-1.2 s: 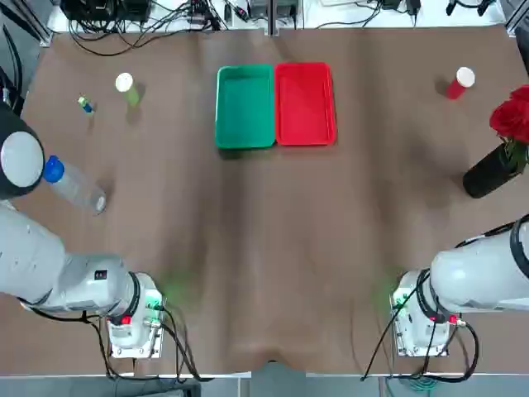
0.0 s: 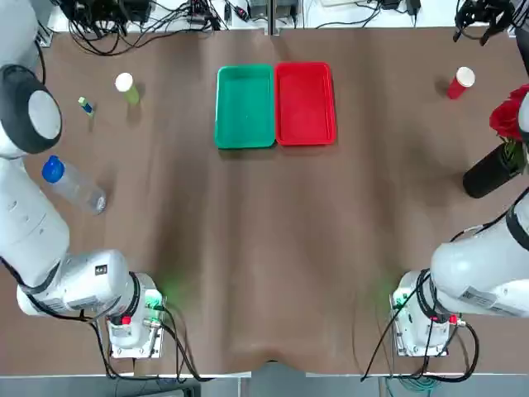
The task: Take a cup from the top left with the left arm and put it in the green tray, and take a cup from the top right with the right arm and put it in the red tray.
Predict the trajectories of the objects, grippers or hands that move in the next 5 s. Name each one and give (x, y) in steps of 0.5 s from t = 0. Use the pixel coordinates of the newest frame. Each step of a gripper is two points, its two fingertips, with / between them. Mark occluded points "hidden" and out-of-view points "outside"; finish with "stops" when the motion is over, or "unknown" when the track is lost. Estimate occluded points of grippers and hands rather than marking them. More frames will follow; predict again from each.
green cup: (127, 88) (127, 88) (127, 88) (127, 88) (129, 86) (130, 77) (178, 84) (226, 91) (235, 100) stops
red cup: (460, 83) (460, 83) (460, 83) (460, 83) (460, 82) (458, 82) (431, 77) (403, 71) (360, 69) (325, 75) (310, 88)
left gripper: outside outside (116, 81)/(136, 79) (121, 84)/(139, 84) (128, 83)/(137, 82) (130, 72)/(137, 72) (177, 77)/(185, 77) (225, 83)/(232, 83) (235, 92)/(242, 92) (234, 93)/(246, 91) (223, 74)/(243, 69)
right gripper: (455, 41)/(482, 45) (453, 56)/(478, 59) (452, 72)/(474, 73) (445, 74)/(465, 74) (444, 76)/(459, 76) (450, 78)/(455, 78) (424, 69)/(429, 69) (398, 60)/(403, 61) (355, 56)/(360, 56) (320, 61)/(325, 62) (304, 76)/(309, 77)

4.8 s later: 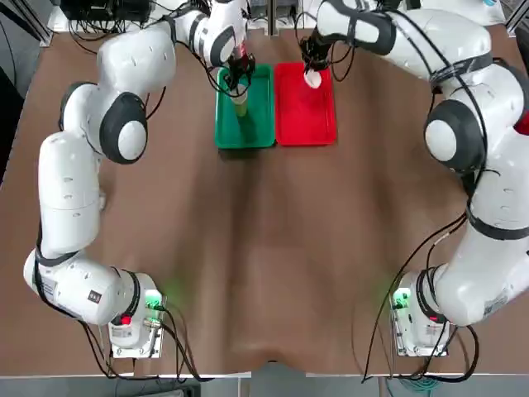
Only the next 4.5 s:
red cup: (311, 84) (309, 94) stops
left gripper: (231, 90)/(249, 87) (211, 50)/(234, 43) (154, 31)/(174, 25) outside outside outside outside outside outside outside
right gripper: (305, 71)/(310, 72) (303, 83)/(308, 84) (305, 86)/(310, 86) (304, 87)/(310, 88) (300, 76)/(314, 87) (306, 58)/(327, 73) (354, 18)/(376, 32) (428, 13)/(452, 12) (433, 22)/(460, 23) (439, 31)/(467, 33)

